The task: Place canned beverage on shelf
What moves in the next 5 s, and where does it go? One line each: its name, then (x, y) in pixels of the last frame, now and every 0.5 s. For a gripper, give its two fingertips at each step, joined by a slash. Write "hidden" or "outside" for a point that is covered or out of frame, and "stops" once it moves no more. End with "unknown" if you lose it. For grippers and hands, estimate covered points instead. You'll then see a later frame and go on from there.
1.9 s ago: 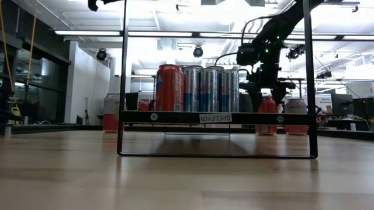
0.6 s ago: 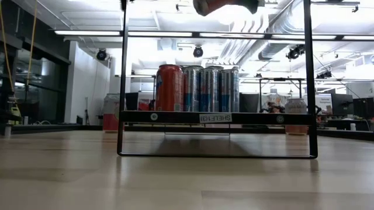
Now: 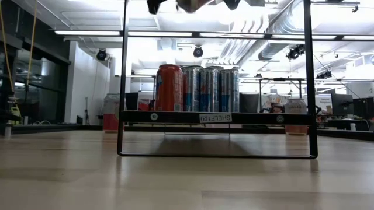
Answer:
red soda can: (195, 1) (188, 3) (180, 1) (179, 2) (179, 4) (179, 6) (179, 8) (184, 7) (190, 6) (196, 10) (202, 37)
robot's left gripper: outside outside outside outside (192, 2)/outside (166, 16)/(168, 4) (176, 8)/outside (190, 9)/outside (190, 7)/outside (175, 14)/outside (137, 6)/outside
robot's right gripper: outside outside outside outside outside outside outside/(199, 9) outside/(190, 1) outside outside (210, 12)/(212, 33)

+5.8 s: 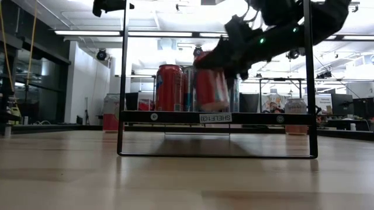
red soda can: (211, 82) (192, 86) (195, 86) (202, 86) (203, 87) stops
robot's left gripper: (135, 6)/outside (135, 6)/outside (135, 7)/outside (136, 6)/outside (136, 6)/outside (136, 6)/outside (136, 6)/outside (136, 6)/outside (136, 6)/outside (136, 6)/outside (132, 13)/outside
robot's right gripper: (197, 66)/(204, 75) (175, 75)/(185, 83) (181, 80)/(189, 85) (190, 86)/(198, 91) (190, 87)/(199, 93) (198, 102)/(209, 107) (208, 95)/(215, 101) (249, 88)/(249, 92) (241, 29)/(250, 57) outside/(229, 26) (234, 25)/(235, 26)

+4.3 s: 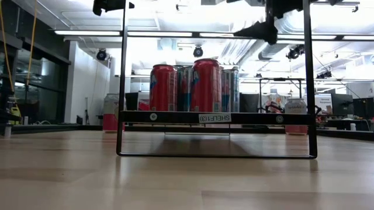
robot's left gripper: (136, 6)/outside (137, 6)/outside (122, 57)/(126, 49) (131, 80)/(131, 80) (144, 90)/(144, 90) (154, 95)/(154, 95) (143, 90)/(143, 90) (143, 88)/(143, 88) (142, 89)/(142, 89) stops
robot's right gripper: (227, 5)/(233, 35) outside/(229, 21) (236, 48)/(237, 48) (235, 52)/(235, 52) (236, 54)/(236, 54) (236, 54)/(236, 54) (231, 86)/(231, 86) (213, 82)/(213, 82) (199, 85)/(199, 85) (199, 87)/(199, 87) (217, 74)/(217, 74)

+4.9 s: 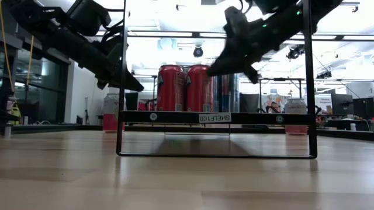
white and pink can: (113, 113) (113, 113) (113, 113) (113, 113) (113, 113) (113, 113) (113, 113) (113, 113) (113, 113) (113, 113) (115, 103)
robot's left gripper: (142, 90)/(142, 90) (141, 69)/(141, 69) outside outside outside (132, 13)/outside (126, 44)/(140, 35) (111, 85)/(128, 83) (106, 100)/(124, 99) (105, 110)/(123, 111) (106, 109)/(122, 111)
robot's right gripper: (205, 75)/(205, 75) (259, 62)/(259, 62) outside outside outside outside outside outside outside stops

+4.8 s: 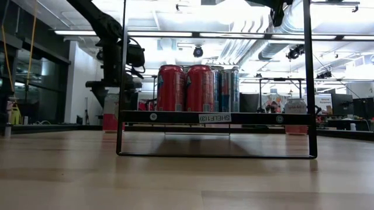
white and pink can: (113, 113) (117, 87) (132, 47) (159, 0) hidden hidden hidden hidden hidden hidden (177, 6)
robot's left gripper: (105, 109)/(123, 111) (110, 108)/(121, 109) (123, 41)/(132, 35) outside outside outside outside outside outside outside (178, 4)/outside
robot's right gripper: outside outside outside outside outside/(202, 17) outside outside outside outside outside outside/(190, 8)

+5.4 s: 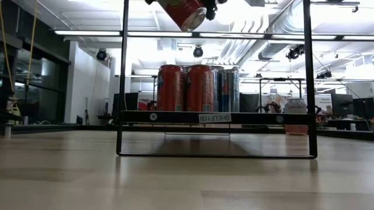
white and pink can: (181, 6) (183, 7) (186, 7) (208, 19) (221, 24) (201, 6) (195, 2) (195, 2) (193, 1) (192, 1) (188, 2)
robot's left gripper: (179, 5)/outside (182, 2)/outside (178, 7)/outside outside (155, 6)/outside (174, 4)/outside outside outside (177, 3)/outside stops
robot's right gripper: outside/(179, 12) outside/(176, 19) outside/(175, 16) (201, 13)/(200, 29) (217, 25)/(216, 45) outside/(192, 9) outside/(183, 2) outside/(183, 3) outside/(192, 9) outside/(191, 5) outside/(191, 7)

